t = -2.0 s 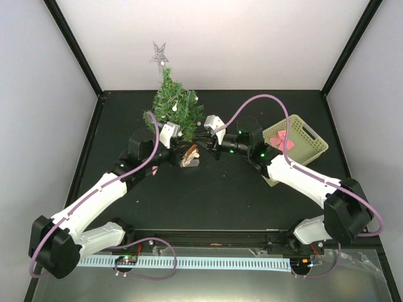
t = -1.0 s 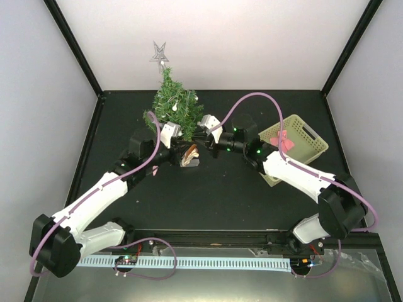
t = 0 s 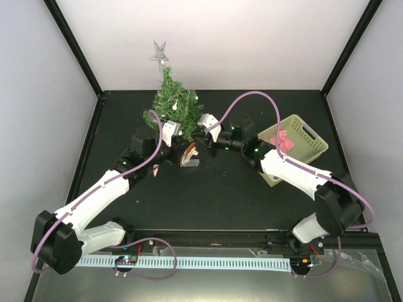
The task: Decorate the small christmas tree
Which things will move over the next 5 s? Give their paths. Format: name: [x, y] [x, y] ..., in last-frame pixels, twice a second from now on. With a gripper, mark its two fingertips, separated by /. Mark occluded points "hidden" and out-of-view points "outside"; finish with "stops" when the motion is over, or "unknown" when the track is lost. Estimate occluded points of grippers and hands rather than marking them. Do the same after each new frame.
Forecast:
pink ribbon bow: [282, 141] [282, 141] [282, 141] [282, 141] hidden [282, 141] [281, 143] [280, 142] [281, 133] [263, 120] [228, 138]
robot's left gripper: [189, 141]/[189, 142] [186, 141]/[190, 143] [183, 141]/[188, 144] [176, 141]/[190, 149] [161, 139]/[180, 153] [154, 153]/[173, 168] [138, 151]/[161, 167] [135, 150]/[159, 165] [134, 150]/[158, 164] [140, 153]/[159, 165] [157, 157]/[164, 170]
robot's right gripper: [192, 135]/[192, 134] [194, 132]/[197, 127] [199, 135]/[204, 127] [206, 144]/[221, 126] [236, 121]/[261, 112] [272, 131]/[287, 129] [282, 139]/[289, 139] [280, 143]/[286, 143] [284, 136]/[284, 136] [270, 123]/[270, 123] [234, 141]/[234, 141]

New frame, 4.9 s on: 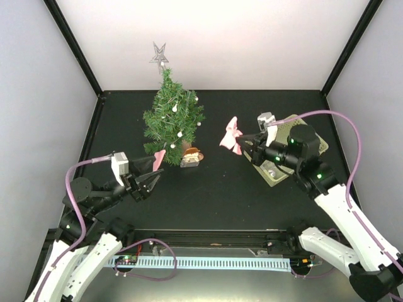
pink ribbon bow: [231, 136] [208, 151] [189, 161] [179, 163] [176, 165] [175, 165] [178, 162] [183, 167] [189, 183] [196, 177] [214, 158]
robot's left gripper: [155, 157]/[163, 170] [171, 161]/[170, 170] [172, 162]/[169, 170] [175, 163]/[170, 171] [174, 165]/[170, 170] [171, 166]/[170, 167] [166, 167]/[166, 167] [172, 175]/[172, 175] [175, 186]/[175, 186] [175, 187]/[175, 187] [150, 160]/[162, 183]
robot's right gripper: [237, 138]/[237, 138] [213, 154]/[213, 154] [190, 164]/[190, 164] [179, 168]/[179, 167] [178, 169]/[177, 169] [177, 169]/[176, 168] [197, 174]/[193, 159] [202, 174]/[206, 154] [204, 180]/[207, 163] [198, 177]/[198, 177] [226, 155]/[226, 155]

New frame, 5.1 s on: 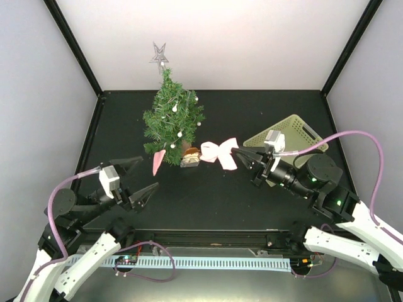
pink ribbon bow: [219, 153] [217, 128] [202, 126] [186, 132] [176, 136] [172, 137] [172, 138] [174, 141] [163, 139] [146, 133] [137, 128]
robot's left gripper: [142, 156]/[158, 182] [141, 153]/[161, 172] [146, 150]/[159, 157] [170, 148]/[172, 151] [167, 141]/[170, 146] [166, 136]/[171, 142] [169, 137]/[174, 142] [175, 142]/[175, 143] [164, 145]/[164, 145] [144, 131]/[144, 131] [135, 131]/[135, 131]
robot's right gripper: [233, 148]/[233, 148] [229, 118]/[229, 118] [218, 121]/[218, 121] [196, 124]/[196, 124] [185, 131]/[185, 131] [181, 135]/[181, 135] [179, 141]/[179, 141] [181, 145]/[182, 144] [196, 168]/[210, 142] [228, 181]/[244, 149] [236, 182]/[251, 150]

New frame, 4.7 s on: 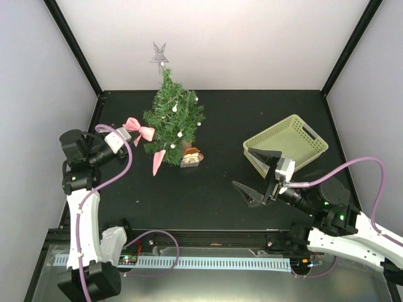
pink ribbon bow: [139, 130] [136, 127] [142, 128] [150, 129] [153, 129] stops
robot's left gripper: [139, 133]/[139, 133] [134, 128]/[134, 128] [141, 132]/[141, 132] [151, 130]/[151, 130] [156, 127]/[156, 127] [155, 124]/[157, 129] [155, 126]/[157, 132] [154, 126]/[157, 134] stops
robot's right gripper: [233, 182]/[248, 150] [241, 180]/[258, 146] [245, 176]/[263, 142] [237, 173]/[256, 140] [235, 172]/[254, 139] [236, 172]/[255, 140] [240, 171]/[259, 140] [240, 171]/[260, 140] [242, 171]/[261, 140] stops

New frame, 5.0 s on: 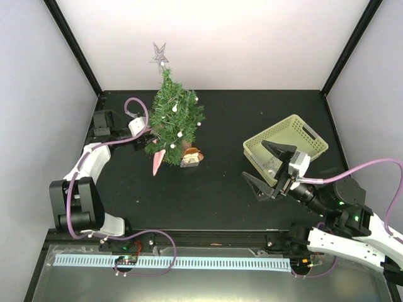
robot's left gripper: [155, 125]/[159, 135] [154, 126]/[158, 136] [153, 129]/[158, 138] [140, 127]/[150, 139] [106, 123]/[134, 132] [106, 127]/[136, 132] [120, 139]/[148, 152] stops
robot's right gripper: [243, 173]/[262, 142] [245, 174]/[264, 144] [247, 174]/[267, 144] [245, 166]/[267, 144] [232, 152]/[259, 137] [258, 132]/[273, 129] [268, 143]/[277, 144] [270, 161]/[282, 166] [265, 169]/[274, 174] [268, 166]/[275, 170] [265, 160]/[276, 168]

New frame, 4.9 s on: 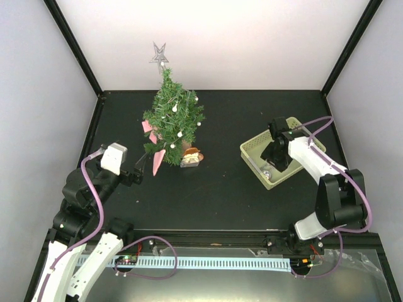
silver ball ornament: [267, 175] [269, 173] [271, 171] [272, 162] [265, 137] [252, 115] [227, 100] [209, 94] [212, 97] [213, 100] [213, 102]
robot's left gripper: [119, 141]/[147, 154] [118, 142]/[146, 154] [117, 142]/[145, 153] [116, 141]/[144, 152] [126, 140]/[151, 154] [139, 142]/[159, 158] [142, 143]/[161, 158] stops
robot's right gripper: [266, 159]/[276, 167] [261, 169]/[271, 177] [262, 169]/[269, 176] [273, 155]/[282, 161] [270, 135]/[280, 137] [249, 113]/[257, 112] [223, 97]/[230, 97] [204, 93]/[211, 93] [207, 98]/[214, 99] [210, 102]/[218, 102] [210, 102]/[217, 103]

